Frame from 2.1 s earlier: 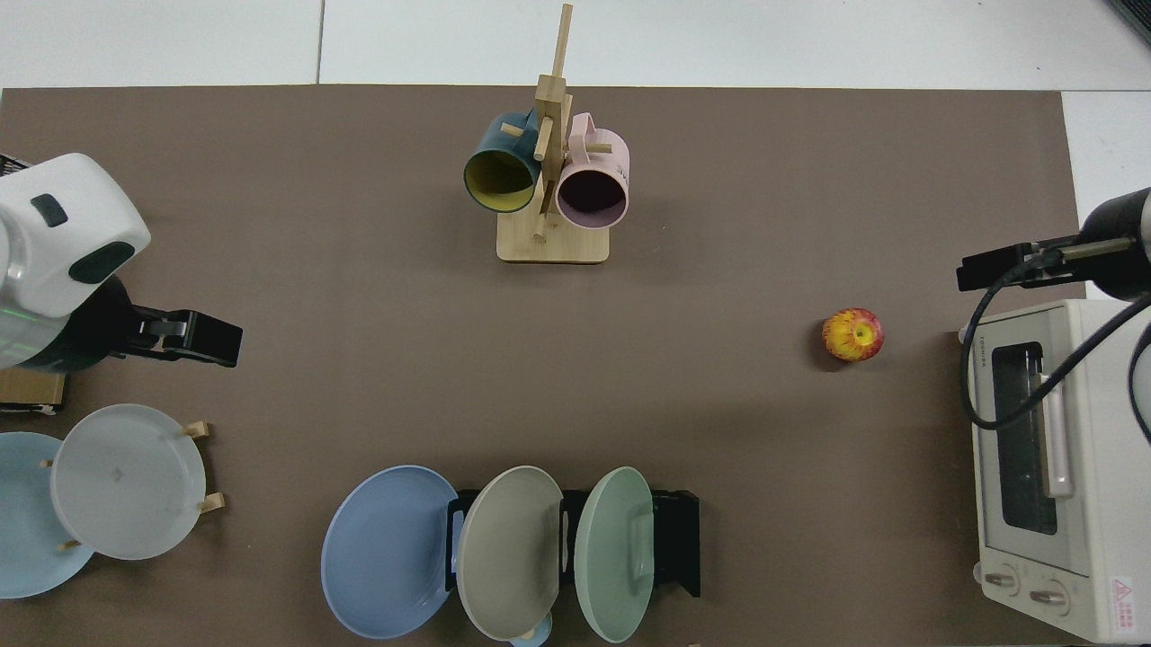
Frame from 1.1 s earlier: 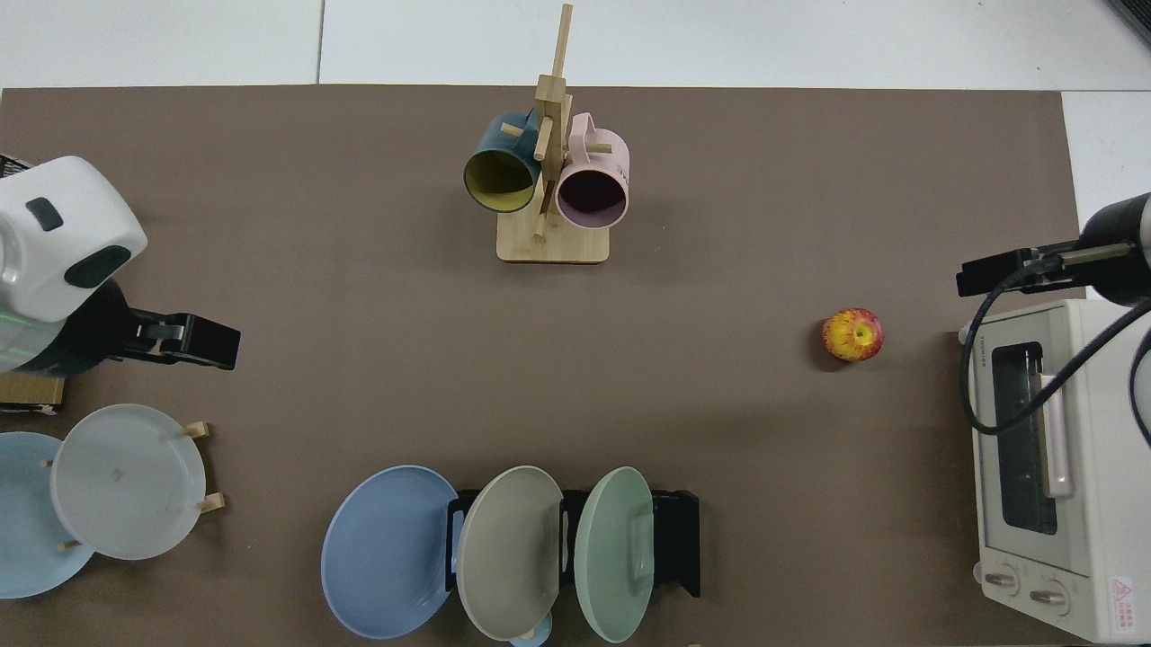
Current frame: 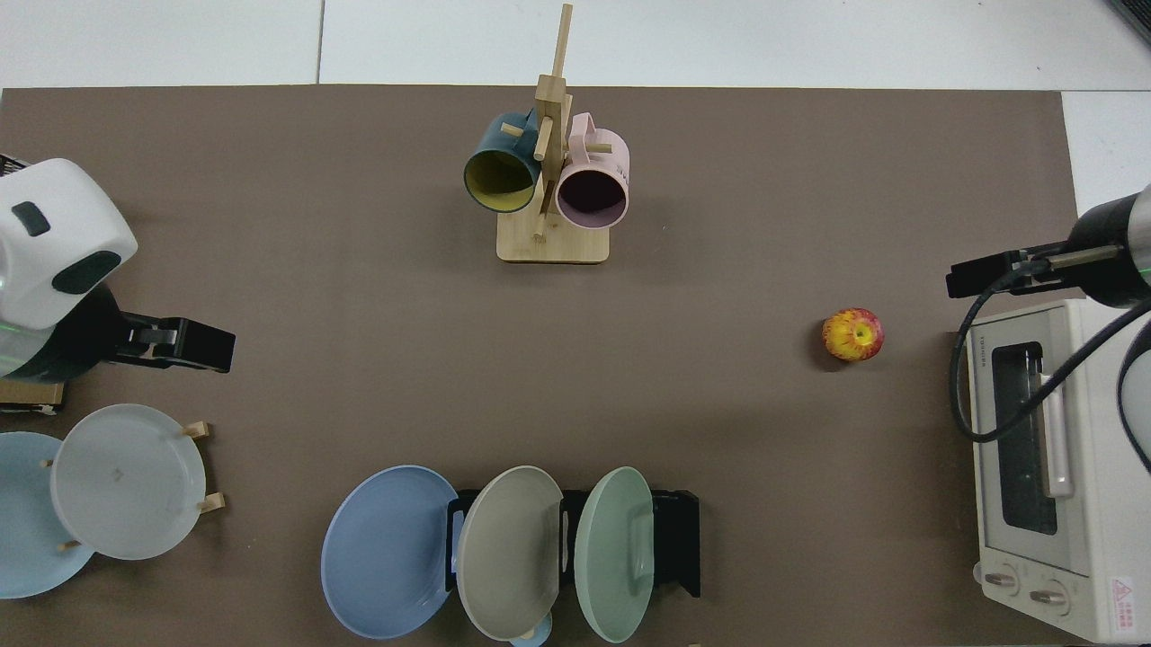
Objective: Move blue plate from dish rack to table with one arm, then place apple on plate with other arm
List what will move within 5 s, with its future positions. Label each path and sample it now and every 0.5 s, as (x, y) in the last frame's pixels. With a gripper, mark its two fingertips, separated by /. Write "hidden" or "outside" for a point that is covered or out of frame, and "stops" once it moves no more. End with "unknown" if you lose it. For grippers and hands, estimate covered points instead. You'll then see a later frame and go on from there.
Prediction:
blue plate: (392, 552) (392, 552) (392, 552) (392, 552) (392, 552) (396, 553) (386, 541) (362, 497) (352, 432) (403, 376) (455, 357)
red-yellow apple: (852, 334) (852, 334) (852, 334) (852, 334) (852, 334) (852, 334) hidden hidden (865, 322) (884, 305) (897, 301)
robot's left gripper: (223, 360)/(117, 353) (232, 385)/(129, 378) (308, 444)/(222, 437) (359, 517)/(285, 505) (384, 548)/(320, 533) (373, 549)/(341, 541) (352, 535)/(341, 532) (319, 492)/(307, 490) (295, 430)/(284, 429) (357, 378)/(349, 379) (413, 363)/(406, 364)
robot's right gripper: (1052, 276)/(958, 287) (1017, 263)/(926, 274) (933, 266)/(857, 275) (900, 301)/(832, 308) (891, 320)/(827, 325) (881, 328)/(821, 332) (875, 337)/(816, 342) (868, 339)/(820, 343) (878, 325)/(829, 329) (902, 306)/(847, 312) (916, 304)/(858, 311)

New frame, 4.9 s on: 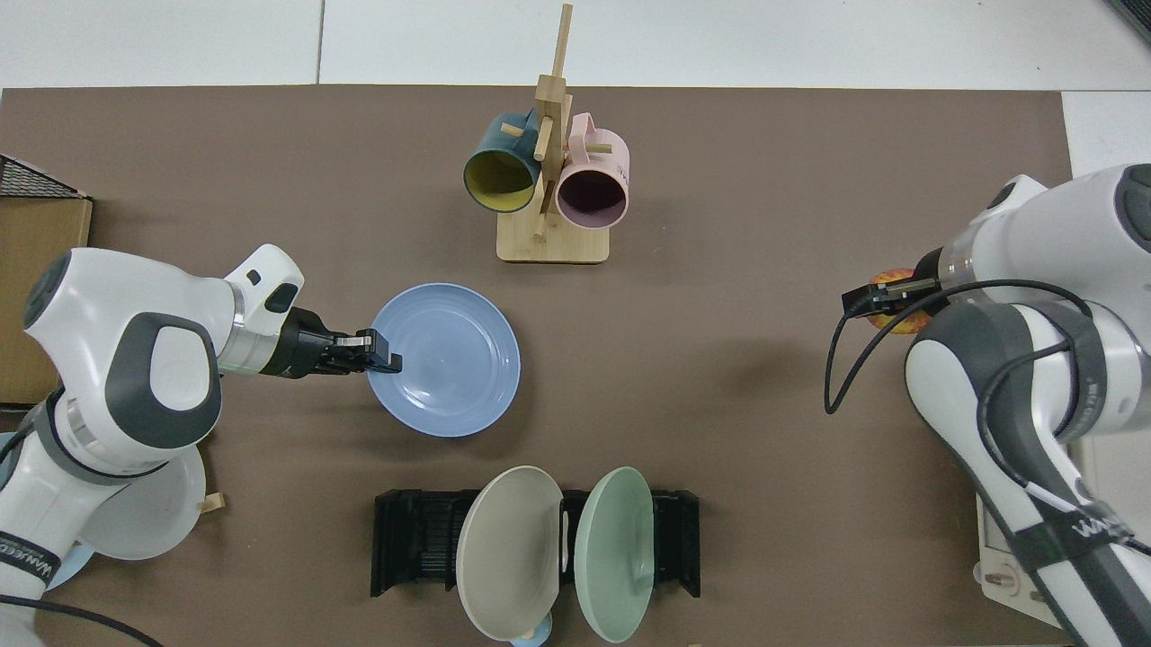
blue plate: (444, 359) (500, 349) (525, 347) (534, 347) stops
red-yellow apple: (899, 300) (889, 304) (877, 308) (869, 311) (849, 318) (799, 335) (704, 367) hidden hidden hidden hidden
robot's left gripper: (401, 364)/(394, 366) (458, 354)/(451, 355) (476, 350)/(461, 353) (484, 341)/(453, 348) (443, 362)/(402, 363) (316, 339)/(231, 332) (276, 330)/(183, 325) (275, 330)/(182, 322) (271, 329)/(176, 321) (250, 328)/(151, 321) (245, 329)/(146, 322)
robot's right gripper: (917, 303)/(858, 310) (907, 306)/(849, 314) (894, 311)/(836, 318) (893, 314)/(834, 321) (871, 320)/(813, 327) (821, 336)/(761, 338) (731, 377)/(669, 372) (640, 410)/(580, 399) (579, 407)/(524, 396) (572, 393)/(521, 383) (574, 391)/(525, 380)

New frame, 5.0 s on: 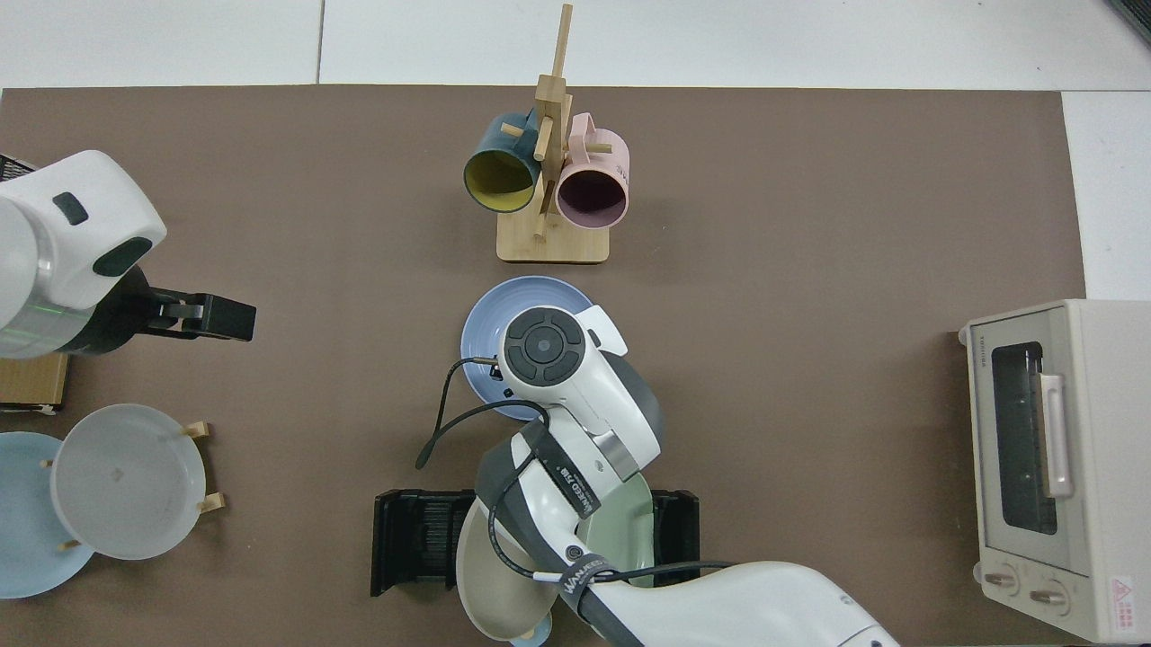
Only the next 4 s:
robot's left gripper: (245, 329)/(146, 322) (226, 320)/(125, 314) (225, 326)/(124, 320) stops
robot's right gripper: (574, 392)/(525, 381) (566, 391)/(509, 376) (571, 372)/(504, 355) (680, 290)/(605, 285) (824, 261)/(746, 270) (948, 257)/(869, 278) (974, 273)/(892, 293) (1050, 280)/(962, 286) (1052, 281)/(960, 292)

